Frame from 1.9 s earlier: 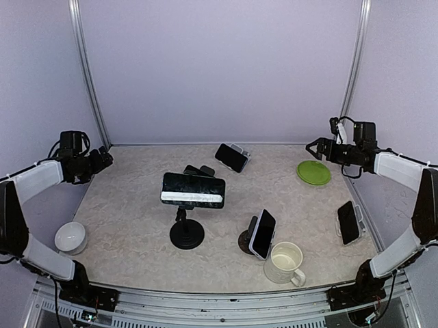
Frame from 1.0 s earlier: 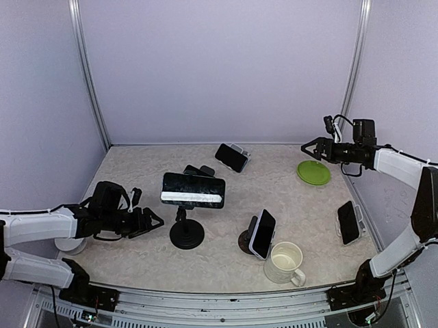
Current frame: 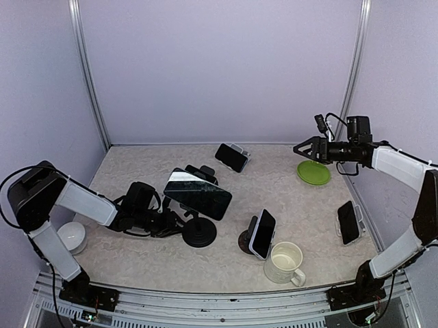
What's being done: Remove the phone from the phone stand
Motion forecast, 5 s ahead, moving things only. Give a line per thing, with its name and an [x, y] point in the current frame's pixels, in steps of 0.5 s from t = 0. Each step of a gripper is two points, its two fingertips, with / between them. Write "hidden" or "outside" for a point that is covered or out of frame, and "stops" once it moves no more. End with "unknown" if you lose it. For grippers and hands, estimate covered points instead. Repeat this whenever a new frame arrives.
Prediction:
black phone with teal edge: [198, 194] [198, 195] [198, 195] [198, 195] [198, 195] [197, 195] [198, 195] [198, 195] [197, 191] [200, 180] [204, 168]
tall black phone stand with round base: [197, 219] [203, 218] [203, 218] [203, 218] [203, 218] [203, 218] [203, 218] [203, 218] [203, 216] [209, 207] [215, 196]
robot's left gripper: [182, 230]/[188, 227] [195, 220]/[200, 218] [177, 205]/[188, 201] [155, 196]/[167, 189] [153, 202]/[167, 196] [154, 204]/[168, 198] [153, 203]/[167, 198] [152, 201]/[167, 196] [151, 199]/[166, 194] [147, 176]/[166, 166] [172, 175]/[197, 164]
robot's right gripper: [294, 150]/[303, 153] [276, 146]/[283, 149] [245, 152]/[250, 154] [211, 175]/[217, 176] [201, 174]/[206, 176] [198, 177]/[201, 179] [197, 176]/[201, 177] [199, 179]/[204, 180] [198, 177]/[201, 178] [211, 166]/[215, 168] [212, 154]/[216, 157]

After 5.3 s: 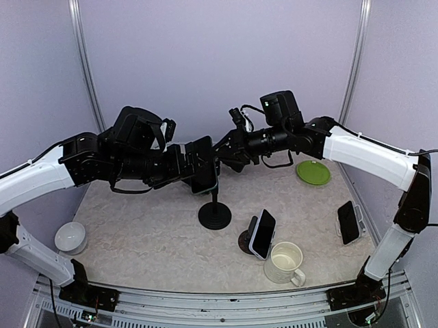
black phone with teal edge: [202, 165] [202, 164] [200, 164] [195, 161] [199, 149] [184, 125] [153, 135] [123, 150] [127, 159] [132, 163] [131, 169]
robot's left gripper: [181, 175]/[210, 164] [193, 177]/[224, 168] [192, 178]/[216, 171] [185, 176]/[206, 164] [195, 164]/[212, 153] [181, 139]/[195, 126] [130, 143]/[146, 133] [117, 160]/[133, 154] [121, 167]/[136, 165] [125, 169]/[140, 168] [124, 175]/[139, 175]

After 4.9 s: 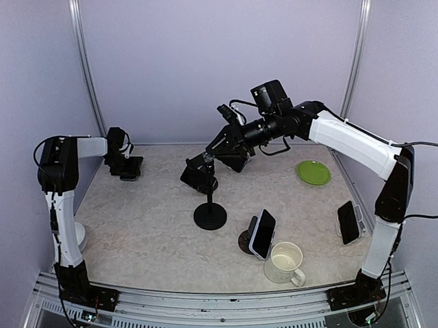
black phone with teal edge: [131, 169] [131, 170] [123, 188] [119, 202] [120, 206] stops
tall black phone stand with round base: [209, 193] [207, 194] [204, 193] [204, 193] [204, 193] [204, 193] [204, 194] [204, 194] [203, 195] [202, 195] [194, 195]
robot's left gripper: [124, 174]/[139, 174] [124, 176]/[139, 176] [116, 196]/[132, 193] [111, 211]/[128, 209] [111, 213]/[128, 214] [108, 202]/[131, 204] [143, 134]/[166, 143] [179, 136]/[200, 159] [190, 153]/[203, 174] [194, 160]/[198, 170] [187, 161]/[191, 170]
robot's right gripper: [208, 150]/[212, 153] [208, 151]/[211, 154] [207, 150]/[210, 153] [207, 152]/[210, 155] [207, 152]/[210, 155] [207, 152]/[210, 155] [206, 152]/[209, 155] [203, 154]/[207, 157] [200, 157]/[204, 159] [199, 157]/[203, 159] [197, 153]/[204, 158]

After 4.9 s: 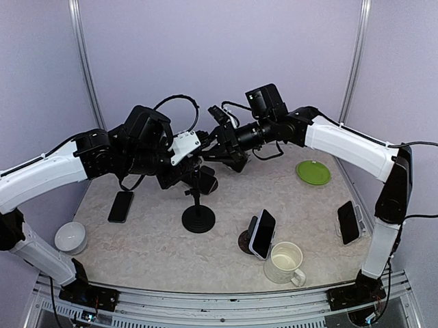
tall black phone stand with round base: [196, 195] [177, 189] [144, 167] [124, 162] [125, 155] stops
robot's left gripper: [188, 161]/[192, 170] [164, 152]/[169, 160] [130, 131]/[136, 136] [115, 129]/[121, 133] [112, 125]/[118, 128] [109, 122]/[121, 127] [100, 109]/[125, 117] [107, 90]/[137, 95] [180, 149]/[206, 159] [212, 195]/[232, 198] [202, 192]/[224, 191]
robot's right gripper: [197, 153]/[204, 159] [206, 143]/[214, 150] [212, 140]/[220, 148] [214, 133]/[222, 141] [213, 131]/[221, 139] [216, 130]/[224, 138] [237, 138]/[244, 146] [257, 161]/[265, 169] [268, 175]/[275, 183] [275, 185]/[281, 194] [277, 188]/[283, 197]

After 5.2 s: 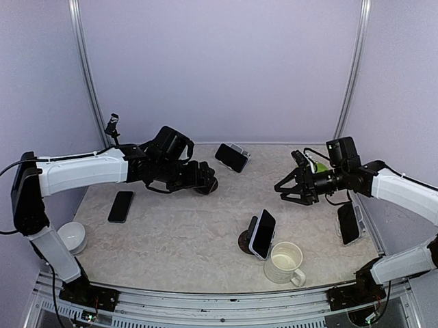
black phone: [198, 179] [198, 179] [198, 179] [198, 179] [198, 179] [198, 179] [199, 176] [199, 171] [191, 176] [178, 195] [166, 209]
robot's left gripper: [190, 184]/[213, 180] [179, 180]/[199, 164] [180, 183]/[195, 163] [181, 185]/[196, 166] [183, 185]/[196, 168] [185, 183]/[195, 168] [186, 182]/[196, 166] [185, 171]/[194, 155] [176, 177]/[187, 162] [159, 192]/[175, 180] [158, 198]/[177, 197]
robot's right gripper: [276, 188]/[282, 196] [270, 181]/[277, 190] [265, 178]/[272, 186] [264, 176]/[272, 185] [266, 175]/[273, 184] [268, 176]/[275, 185] stops

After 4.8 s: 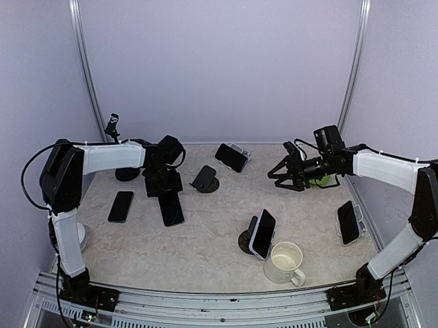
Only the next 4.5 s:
black phone: [170, 207] [160, 211] [155, 208] [157, 211] stops
small dark phone stand: [205, 179] [205, 179] [205, 179] [205, 179] [205, 179] [205, 179] [205, 179] [205, 180] [197, 176] [175, 169]
robot's left gripper: [158, 195]/[177, 191] [152, 199]/[170, 201] [149, 196]/[167, 199] [150, 198]/[172, 201] [165, 173]/[187, 176] [187, 163]/[205, 168] [194, 171]/[212, 178] [199, 176]/[214, 183] [190, 173]/[203, 178] [164, 165]/[179, 168]
robot's right gripper: [269, 175]/[276, 184] [270, 176]/[277, 185] [270, 176]/[277, 185] [269, 175]/[276, 184] [269, 175]/[277, 184] [270, 172]/[278, 181] [271, 171]/[278, 181] [270, 168]/[279, 179] [268, 165]/[280, 179] [267, 164]/[278, 178]

